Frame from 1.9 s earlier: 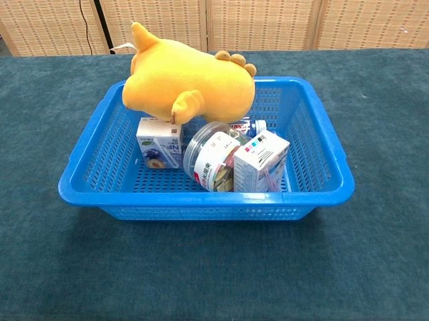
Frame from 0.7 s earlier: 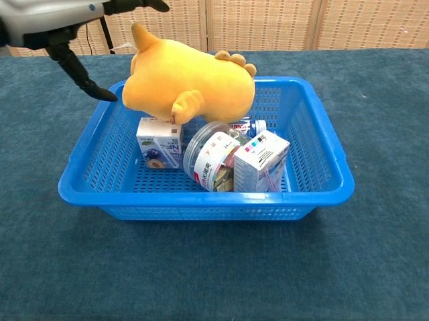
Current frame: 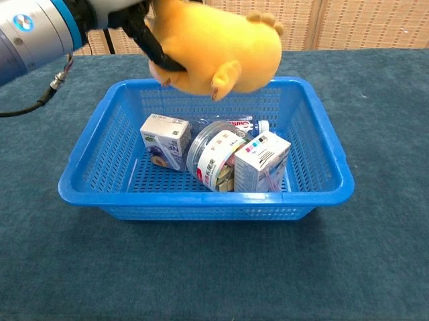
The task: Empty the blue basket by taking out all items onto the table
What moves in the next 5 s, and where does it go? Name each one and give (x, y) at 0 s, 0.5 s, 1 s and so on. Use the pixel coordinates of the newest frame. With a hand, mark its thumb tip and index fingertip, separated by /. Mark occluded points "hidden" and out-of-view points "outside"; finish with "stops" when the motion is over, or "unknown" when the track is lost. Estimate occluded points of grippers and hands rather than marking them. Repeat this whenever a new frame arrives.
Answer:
yellow plush toy: (214, 45) (92, 1) (79, 72) (76, 86) (76, 85) (76, 84) (76, 84) (76, 84) (76, 84) (77, 80) (76, 81)
purple juice carton: (166, 142) (166, 142) (166, 142) (166, 142) (166, 142) (167, 141) (159, 110) (128, 50) (72, 61) (60, 96) (61, 120)
clear plastic water bottle: (216, 130) (216, 130) (216, 130) (216, 130) (216, 130) (215, 131) (214, 123) (213, 110) (209, 127) (208, 133) (208, 133)
left robot hand: (185, 70)/(200, 5) outside (43, 85)/(56, 21) (80, 92)/(109, 3) (131, 134)/(173, 60) (163, 156)/(203, 107) (158, 122)/(180, 92) (127, 61)/(145, 26) (71, 69)/(86, 41) (47, 103)/(71, 54) (78, 115)/(118, 30)

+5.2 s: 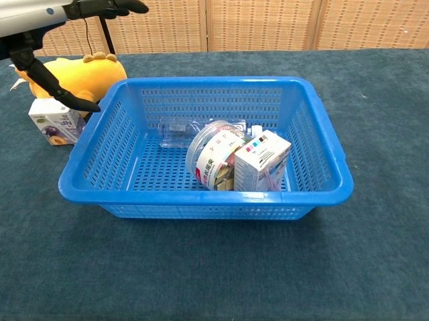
clear plastic water bottle: (208, 133) (208, 133) (208, 133) (208, 133) (204, 132) (151, 72) (77, 28) (20, 68) (8, 118) (25, 151) (28, 147)
clear jar of binder clips: (219, 157) (219, 157) (219, 157) (219, 157) (211, 163) (209, 164) (212, 161) stops
left robot hand: (99, 110)/(147, 10) (149, 135)/(204, 56) (176, 149)/(224, 92) (189, 161)/(236, 112) (194, 154)/(233, 120) (161, 86)/(182, 60) (95, 41)/(103, 9) (30, 73)/(36, 28) outside (13, 58)/(30, 0) outside

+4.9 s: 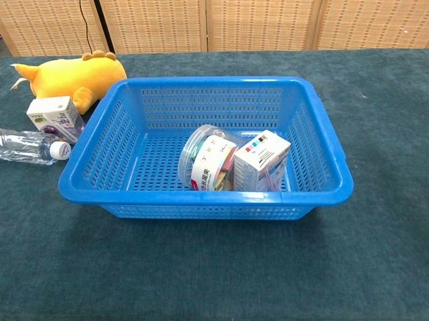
white milk carton: (261, 167) (261, 167) (261, 167) (261, 167) (267, 170) (266, 161) (272, 96) (362, 30) (426, 76) (422, 122) (422, 130)
clear jar of binder clips: (212, 160) (212, 160) (210, 162) (211, 161) (209, 163) (203, 164) (197, 163) stops
right robot hand: outside (380, 144)/(288, 45) (306, 159)/(223, 71) (298, 175)/(224, 100) (293, 185)/(247, 135) (282, 174)/(258, 139) (284, 108)/(268, 64) (337, 18)/(314, 0) outside (412, 104)/(381, 36) (338, 107)/(297, 26)

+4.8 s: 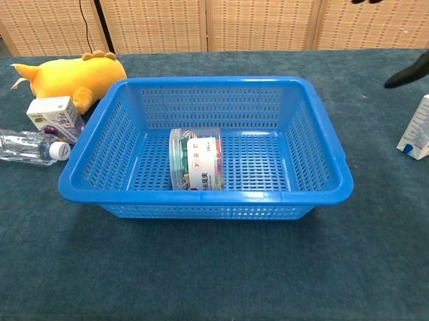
clear jar of binder clips: (196, 161) (196, 162) (196, 162) (196, 162) (190, 147) (218, 89) (313, 12) (376, 35) (359, 90) (355, 98) (355, 100)
right robot hand: (386, 86)/(353, 1) (266, 140)/(213, 64) (228, 169)/(187, 95) (204, 193)/(175, 124) (199, 179)/(177, 111) (225, 121)/(208, 62) (319, 41)/(302, 0) (381, 61)/(364, 15) (362, 115)/(346, 62) (369, 104)/(340, 39) outside

